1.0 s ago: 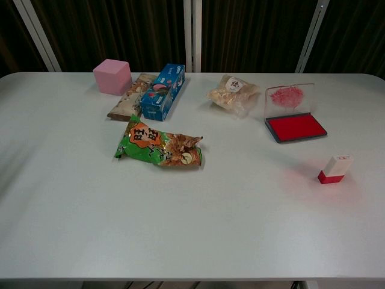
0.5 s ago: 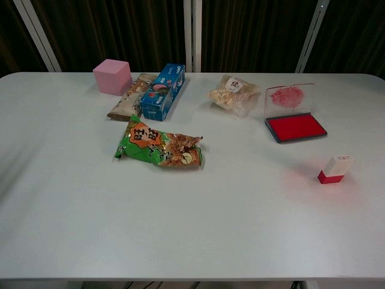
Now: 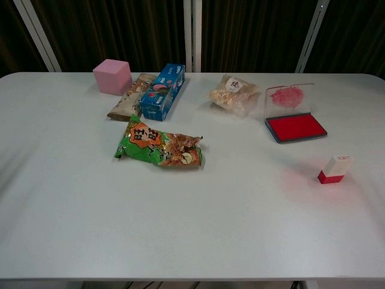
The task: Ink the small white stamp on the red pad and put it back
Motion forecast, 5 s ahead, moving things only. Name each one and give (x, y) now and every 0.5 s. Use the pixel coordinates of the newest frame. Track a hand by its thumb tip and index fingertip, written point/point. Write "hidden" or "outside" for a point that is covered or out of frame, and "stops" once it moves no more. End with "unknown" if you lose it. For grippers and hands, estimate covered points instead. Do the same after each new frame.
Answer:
small white stamp with red base: (335, 169) (335, 169) (335, 169) (335, 169) (335, 169) (335, 169) (335, 168) (334, 168) (333, 161) (334, 131) (325, 120)
grey five-fingered robot hand: outside outside (355, 172)/(324, 122) (348, 174)/(324, 139) (342, 175)/(326, 151) (338, 175)/(329, 158) (335, 174)/(328, 160) (332, 173)/(326, 161) (332, 167)/(327, 154) (331, 136)/(327, 124) (322, 125)/(317, 114)

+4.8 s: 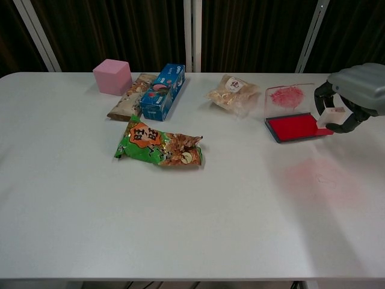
small white stamp with red base: (330, 121) (317, 119) (308, 120) (306, 120) (313, 115) (325, 126) (334, 155) (330, 166) (328, 168) stops
grey five-fingered robot hand: (327, 126)/(322, 115) (314, 123)/(309, 112) (305, 124)/(301, 114) (304, 125)/(299, 115) (310, 118)/(305, 108) (322, 130)/(317, 120) (333, 161)/(327, 149) (329, 171)/(322, 159) (328, 173)/(319, 162) (335, 174)/(315, 155) outside

